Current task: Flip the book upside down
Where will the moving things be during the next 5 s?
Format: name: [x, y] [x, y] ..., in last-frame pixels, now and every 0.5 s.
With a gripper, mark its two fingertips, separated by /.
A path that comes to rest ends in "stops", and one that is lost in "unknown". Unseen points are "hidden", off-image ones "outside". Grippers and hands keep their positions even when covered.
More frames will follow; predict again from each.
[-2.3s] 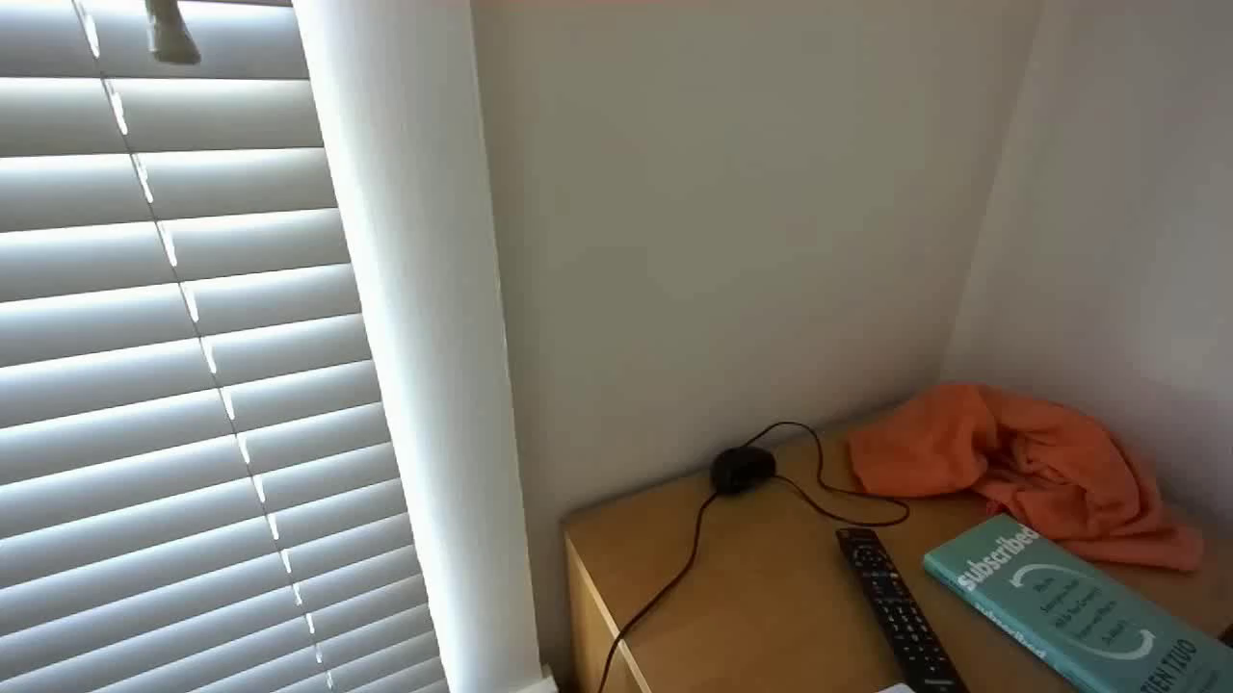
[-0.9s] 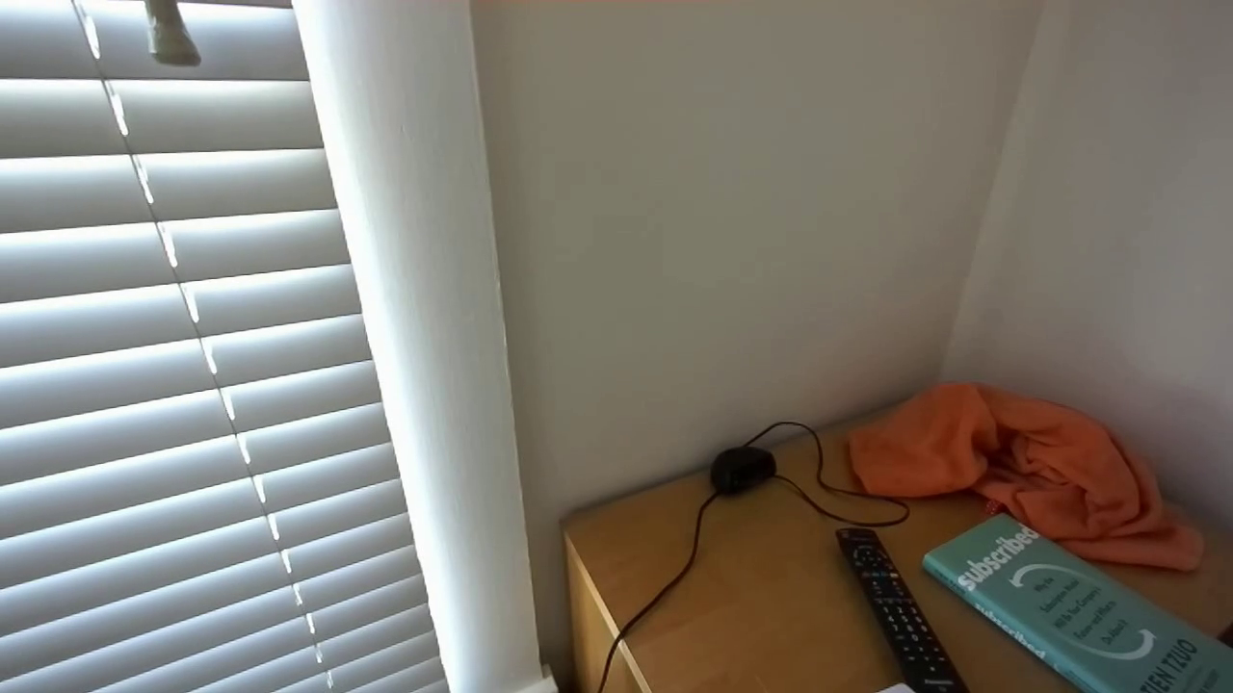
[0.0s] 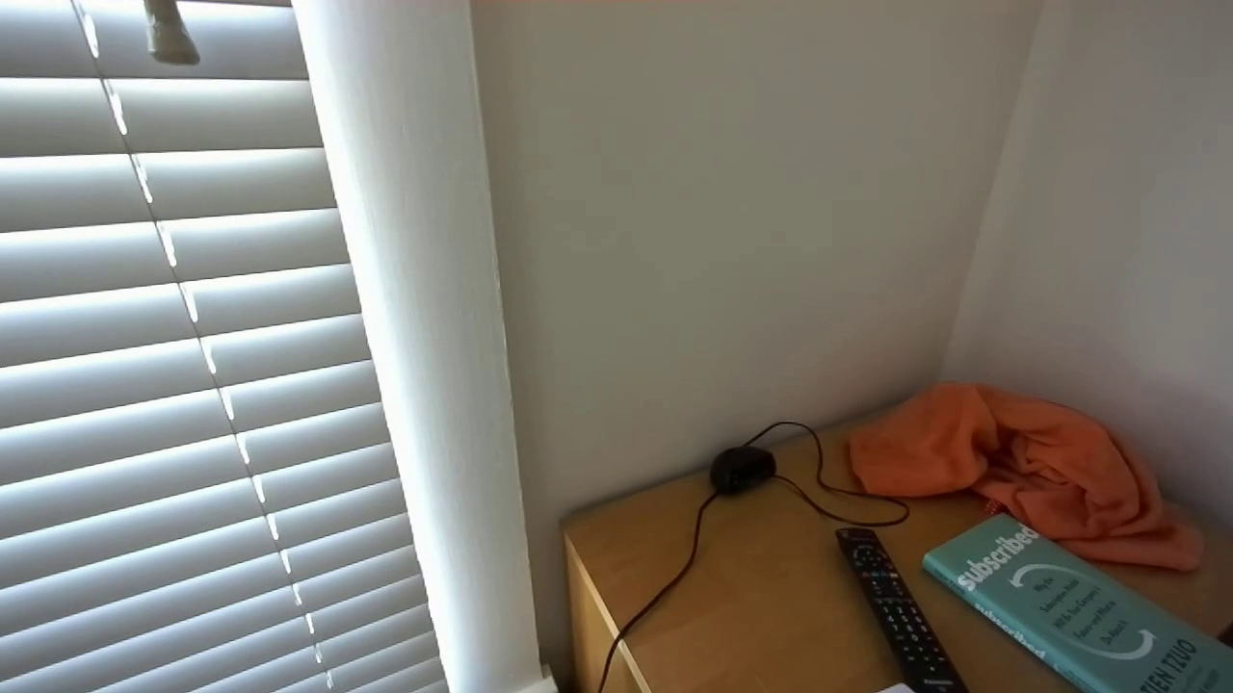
teal hardcover book: [1077, 618] [1077, 618] [1075, 618] [1072, 617] [1069, 616] [1069, 616] [1066, 610] [1060, 599] [1053, 583] [1047, 559] [1042, 535]
gripper: outside outside outside outside/[1226, 668] outside outside/[1223, 691] outside/[1222, 691] outside/[1224, 682] [1218, 654]/[1212, 647] [1181, 582]/[1173, 584] [1184, 546]/[1171, 558]

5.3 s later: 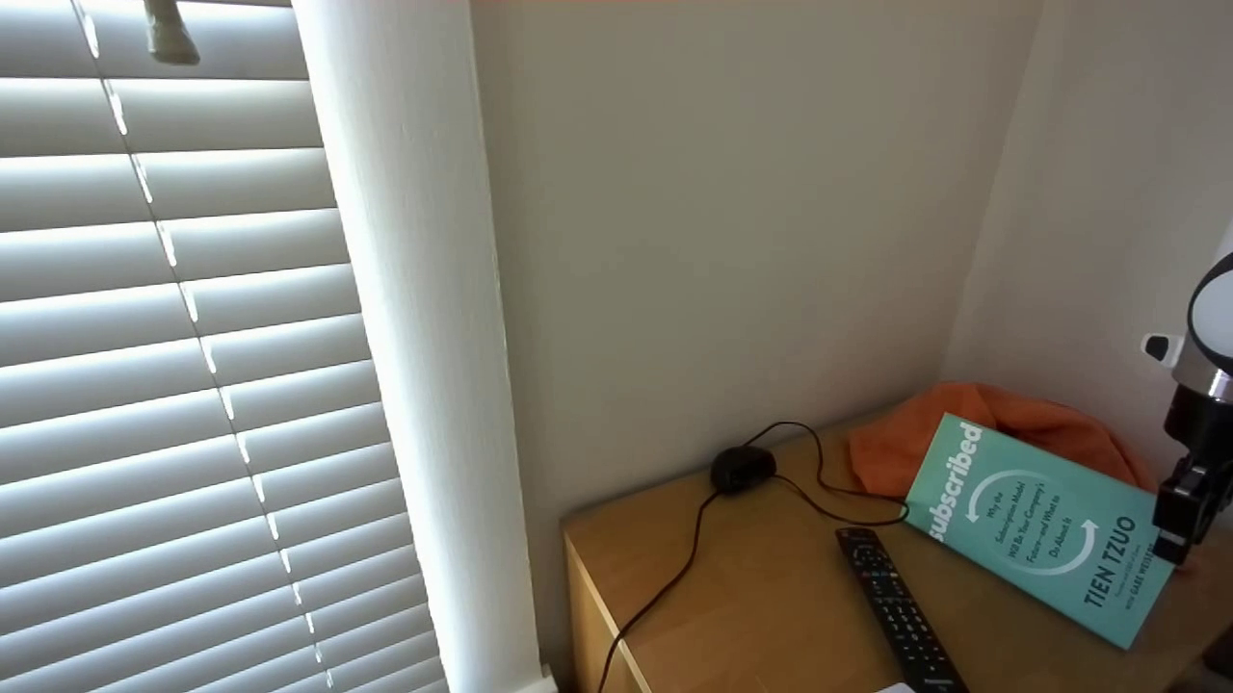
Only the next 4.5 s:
teal hardcover book: [1038, 522] [1033, 520] [1027, 518] [1026, 523] [1031, 532] [1049, 549] [1044, 563] [1042, 573] [1041, 583] [1040, 592]
gripper: [1183, 546]/[1170, 560] [1183, 537]/[1170, 552] [1157, 525]/[1146, 545] [1141, 541]/[1127, 561] [1139, 564]/[1118, 583] [1172, 595]/[1148, 615] [1171, 604]/[1147, 628] [1141, 603]/[1095, 655] [1121, 576]/[1072, 626] [1122, 487]/[1078, 532]

